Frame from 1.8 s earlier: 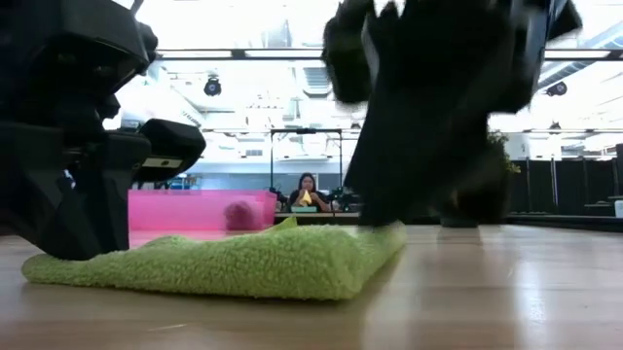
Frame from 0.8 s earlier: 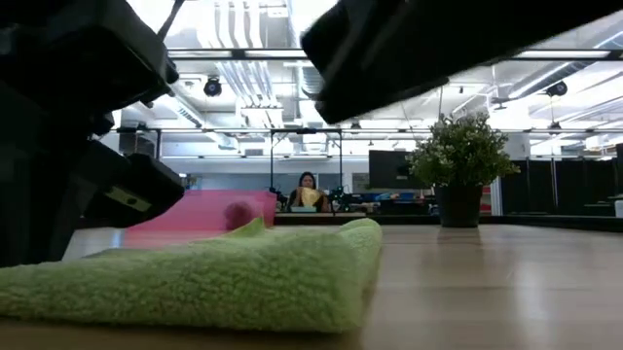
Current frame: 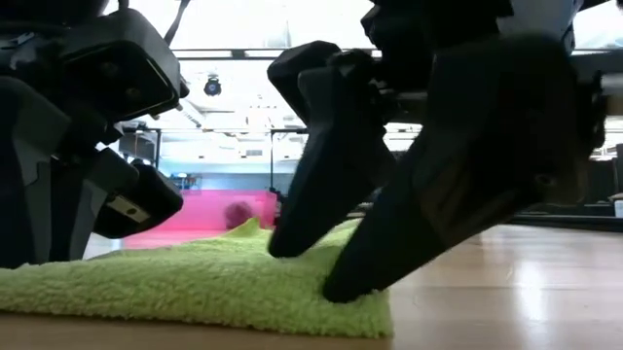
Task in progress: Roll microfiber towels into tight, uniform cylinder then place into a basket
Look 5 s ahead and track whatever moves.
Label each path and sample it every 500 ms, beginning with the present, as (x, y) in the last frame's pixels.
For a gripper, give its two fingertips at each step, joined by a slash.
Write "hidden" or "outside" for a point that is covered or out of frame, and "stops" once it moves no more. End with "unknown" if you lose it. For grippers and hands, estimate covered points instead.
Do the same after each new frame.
green microfiber towel: (200, 278) (200, 278) (200, 279) (188, 293) (208, 238) (210, 222) (205, 219) (201, 216) (209, 231) (277, 261) (321, 270)
robot's left gripper: (54, 290)/(39, 287) (56, 290)/(42, 286) (57, 289)/(43, 285) outside outside outside (50, 199)/outside (75, 252)/outside (25, 243)/(24, 242) (148, 262)/(148, 262) (148, 305)/(148, 305)
robot's right gripper: (312, 291)/(268, 255) (333, 295)/(295, 266) outside outside outside (384, 322)/(384, 323) (337, 283)/(337, 285) (340, 280)/(340, 282) (350, 242)/(350, 245) (417, 202)/(391, 234) (556, 87)/(495, 140)

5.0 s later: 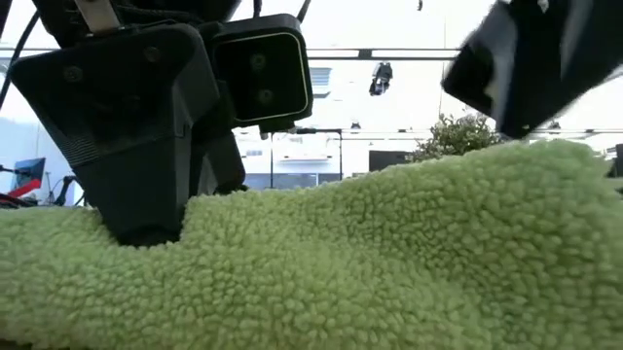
green microfiber towel: (321, 270) (321, 270) (328, 264) (335, 258) (345, 251) (366, 243) (372, 243) (375, 249) (378, 255) (379, 252) (377, 237)
robot's left gripper: (148, 305)/(148, 305) (174, 292)/(174, 292) (188, 288)/(188, 288) (274, 282)/(274, 282) (314, 277)/(314, 277) (336, 274)/(336, 274) (328, 309)/(328, 309) (329, 309)/(329, 309) (333, 276)/(334, 272) (250, 260)/(244, 248) (256, 127)/(248, 112)
robot's right gripper: (556, 87)/(495, 140) (422, 187)/(423, 188) (408, 273)/(408, 273) (380, 262)/(380, 262) (411, 123)/(411, 123) (525, 126)/(497, 135) (466, 221)/(430, 202) (463, 290)/(443, 274) (476, 317)/(475, 317) (542, 310)/(542, 310) (557, 303)/(557, 303)

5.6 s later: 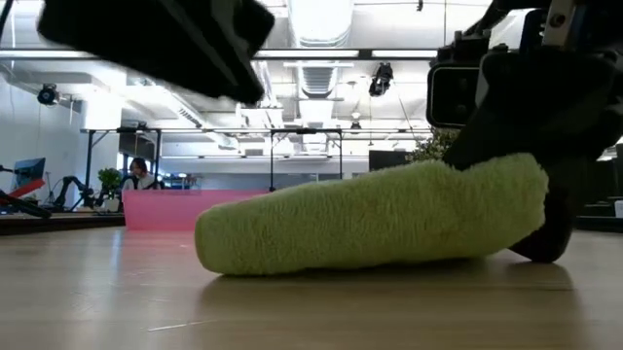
green microfiber towel: (374, 219) (384, 215) (384, 214) (386, 214) (387, 214) (390, 215) (392, 215) (395, 219) (398, 224) (406, 230) (429, 243)
robot's left gripper: (257, 95)/(239, 91) (276, 192)/(253, 195) (302, 219)/(268, 236) (288, 126)/(279, 120) (288, 189)/(268, 201) (325, 171)/(319, 179) (332, 196)/(328, 208) (339, 203)/(335, 208) (330, 252)/(324, 268) (314, 281)/(314, 282) (340, 287)/(340, 287)
robot's right gripper: (514, 233)/(514, 233) (512, 225)/(512, 225) (499, 220)/(499, 220) (501, 220)/(501, 220) (502, 220)/(502, 220) (504, 220)/(504, 220) (506, 219)/(506, 219) (506, 220)/(506, 220) (502, 220)/(502, 220) (501, 214)/(501, 214) (521, 119)/(505, 155)

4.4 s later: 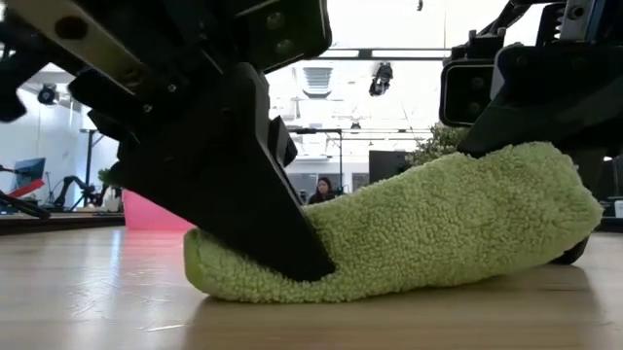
green microfiber towel: (401, 227) (424, 241) (436, 243) (438, 232) (432, 226) (426, 227) (428, 224) (427, 225) (428, 225) (428, 225) (436, 224)
robot's left gripper: (315, 276)/(314, 276) (340, 280)/(340, 280) (357, 279)/(357, 279) (366, 270)/(366, 270) (390, 222)/(390, 222) (383, 228)/(383, 228) (381, 229)/(381, 229) (376, 235)/(376, 235) stops
robot's right gripper: (500, 220)/(500, 220) (525, 167)/(516, 188) (602, 72)/(525, 121) outside/(610, 91) (568, 302)/(509, 259) (551, 277)/(498, 241) (543, 220)/(493, 198) (578, 115)/(524, 141) (515, 133)/(485, 155) (576, 196)/(484, 222) (584, 216)/(545, 226)

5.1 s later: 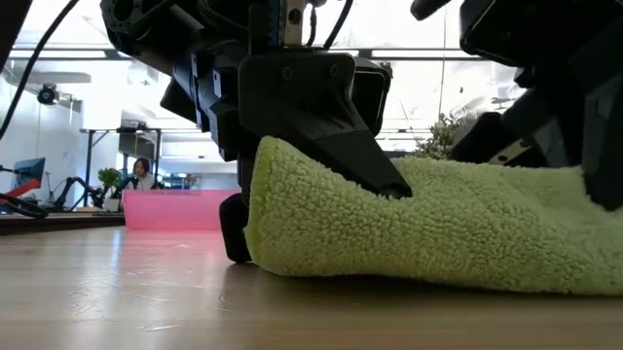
green microfiber towel: (438, 224) (423, 243) (428, 266) (423, 258) (419, 253) (414, 257) (409, 264) (404, 269) (412, 261) (402, 256) (404, 255)
robot's left gripper: (377, 237)/(377, 237) (366, 250)/(366, 250) (317, 338)/(317, 338) outside outside outside (299, 348)/(299, 348) (302, 343)/(302, 343) (284, 283)/(280, 250) (287, 43)/outside (310, 220)/(270, 273)
robot's right gripper: (583, 214)/(572, 218) outside outside (568, 223)/(564, 225) (498, 27)/(498, 27) (455, 191)/(454, 191) (404, 250)/(404, 250) (430, 325)/(430, 325) outside outside (429, 339)/(429, 339)

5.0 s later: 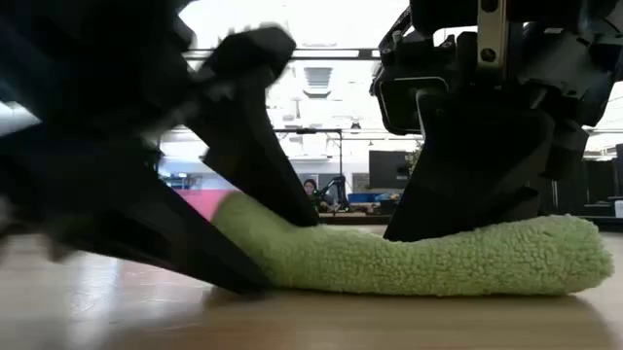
green microfiber towel: (404, 255) (404, 253) (398, 251) (397, 252) (379, 259) (340, 264) (335, 219) (329, 209) (329, 210) (330, 214) (326, 230)
robot's left gripper: (310, 220)/(270, 273) (317, 220)/(281, 268) (308, 223)/(270, 272) (302, 240)/(265, 285) (267, 282)/(263, 286) (263, 283)/(263, 282) (316, 187)/(317, 186) (293, 202)/(293, 201) (289, 209)/(290, 207) (279, 226)/(279, 224) (258, 237)/(258, 236)
robot's right gripper: (429, 339)/(429, 339) (426, 336)/(426, 336) (424, 335)/(425, 335) (424, 334)/(424, 334) (424, 324)/(424, 324) (404, 108)/(404, 113) outside/(429, 44) (450, 143)/(410, 155) (457, 203)/(395, 207) (404, 207)/(386, 211) (422, 260)/(417, 262)

